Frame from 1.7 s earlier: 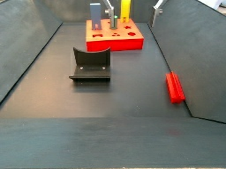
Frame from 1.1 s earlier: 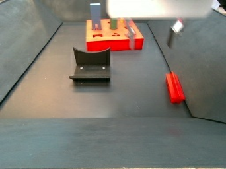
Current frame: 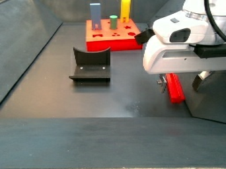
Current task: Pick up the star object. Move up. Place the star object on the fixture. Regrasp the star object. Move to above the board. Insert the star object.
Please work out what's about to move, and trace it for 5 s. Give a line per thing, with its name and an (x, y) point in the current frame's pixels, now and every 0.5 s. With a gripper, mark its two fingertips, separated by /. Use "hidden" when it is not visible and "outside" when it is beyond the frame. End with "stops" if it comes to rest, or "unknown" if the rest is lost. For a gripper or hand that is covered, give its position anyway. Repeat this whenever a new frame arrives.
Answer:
red star-shaped peg: (175, 87) (174, 87) (172, 87) (170, 87) (166, 85) (162, 84) (161, 80) (162, 70) (164, 58) (161, 40) (157, 22)
gripper: (163, 91)/(193, 89) (158, 97)/(187, 94) (154, 104)/(182, 100) (151, 98)/(178, 95) (158, 96)/(170, 95) (157, 96)/(169, 95) (155, 94)/(168, 93) (159, 83)/(172, 82) (161, 72)/(175, 71) (168, 53)/(183, 53) (163, 33)/(179, 33)

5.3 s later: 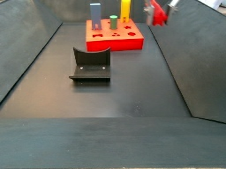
red star-shaped peg: (155, 11) (139, 4) (127, 2) (116, 8) (104, 10) (94, 18) (91, 32) hidden hidden (92, 60) (92, 60)
gripper: (149, 23)/(164, 23) (133, 15)/(146, 15) (120, 12)/(133, 12) (108, 19)/(122, 19) (97, 22)/(111, 21) (84, 22)/(99, 21) (85, 41)/(99, 41) (86, 60)/(98, 60) (86, 72)/(97, 71) (77, 64)/(102, 64) (73, 46)/(101, 46)

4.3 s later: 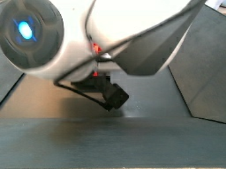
gripper: (78, 70)/(103, 69) (74, 54)/(102, 54) (72, 35)/(101, 34) (74, 5)/(103, 3) (74, 7)/(103, 4) (74, 8)/(104, 5) (74, 6)/(105, 5) (74, 5)/(106, 4) (73, 4)/(106, 2) (77, 17)/(107, 15) (80, 38)/(107, 36)

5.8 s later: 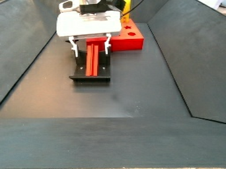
red star-shaped peg: (92, 60) (93, 60) (93, 43) (92, 22) hidden hidden hidden hidden hidden hidden hidden
gripper: (81, 58)/(106, 55) (88, 57)/(99, 56) (87, 40)/(99, 38) (85, 17)/(98, 16) outside outside outside outside outside outside outside

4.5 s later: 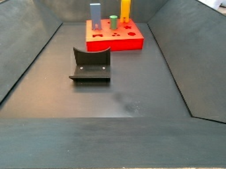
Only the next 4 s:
red star-shaped peg: hidden hidden (129, 4) (128, 12) (128, 15) (126, 17) (129, 16) (129, 17) (127, 20)
gripper: outside outside outside (125, 9)/(133, 10) (125, 11)/(132, 13) (121, 12)/(129, 13) (128, 11)/(135, 13) (124, 12)/(132, 14) (124, 16)/(131, 18)

